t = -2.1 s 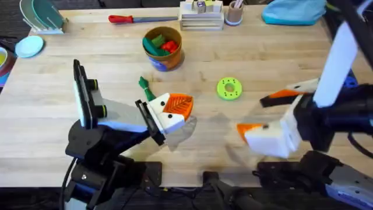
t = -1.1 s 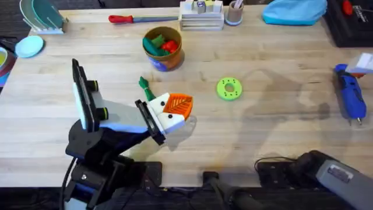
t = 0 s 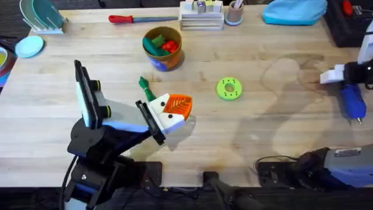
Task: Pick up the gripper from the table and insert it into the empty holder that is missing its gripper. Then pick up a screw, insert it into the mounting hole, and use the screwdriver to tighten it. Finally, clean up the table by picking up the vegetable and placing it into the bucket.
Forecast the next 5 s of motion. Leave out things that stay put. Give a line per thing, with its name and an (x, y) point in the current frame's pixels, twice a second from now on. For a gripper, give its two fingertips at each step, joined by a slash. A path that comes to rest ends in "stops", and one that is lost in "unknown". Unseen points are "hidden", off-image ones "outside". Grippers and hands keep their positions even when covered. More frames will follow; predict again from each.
blue electric screwdriver: (351, 93) (349, 93) (340, 93) (360, 62) (322, 5) (217, 12) (173, 28) (158, 39) (155, 45) stops
right gripper: (352, 77)/(326, 80) (345, 76)/(332, 80) (343, 76)/(329, 78) (372, 38)/(361, 36) outside (221, 0)/(213, 0) (169, 0)/(163, 4) (150, 7)/(142, 15) (147, 16)/(138, 24) stops

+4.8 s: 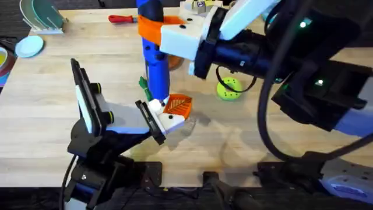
blue electric screwdriver: (155, 48) (159, 41) (158, 43) (157, 44) (156, 45) (157, 45) (157, 44) (158, 44) (169, 37) (210, 31) (259, 40)
right gripper: (146, 18)/(138, 26) (150, 12)/(143, 19) (150, 13)/(142, 21) (149, 14)/(141, 22) (149, 15)/(141, 22) (150, 15)/(142, 22) (150, 14)/(142, 21) (150, 14)/(143, 21) (162, 6)/(155, 13) (206, 8)/(199, 16) (260, 34)/(255, 45)

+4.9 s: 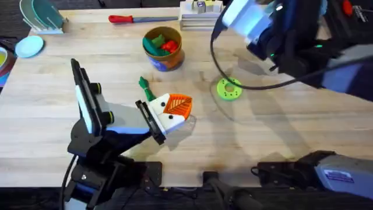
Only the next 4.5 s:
blue electric screwdriver: (259, 36) (255, 54) (255, 54) (254, 54) (254, 54) (254, 54) (254, 54) (254, 54) hidden hidden
green toy asparagus bundle: (148, 90) (148, 90) (148, 90) (148, 90) (148, 90) (146, 91) (144, 93) (143, 90) (149, 69) (155, 47)
left gripper: (191, 97)/(192, 99) (191, 97)/(192, 99) (184, 89)/(200, 111) (177, 83)/(198, 106) (170, 75)/(165, 97) (161, 77)/(148, 94) (153, 86)/(143, 95) (148, 87)/(138, 92) (158, 59)/(140, 70) (168, 31)/(141, 49)
right gripper: (261, 30)/(255, 41) (255, 48)/(255, 60) (262, 41)/(245, 65) (262, 40)/(239, 63) (261, 37)/(236, 59) (259, 35)/(232, 57) (256, 33)/(228, 57) (253, 32)/(224, 56) (253, 30)/(223, 54) (252, 28)/(222, 51)

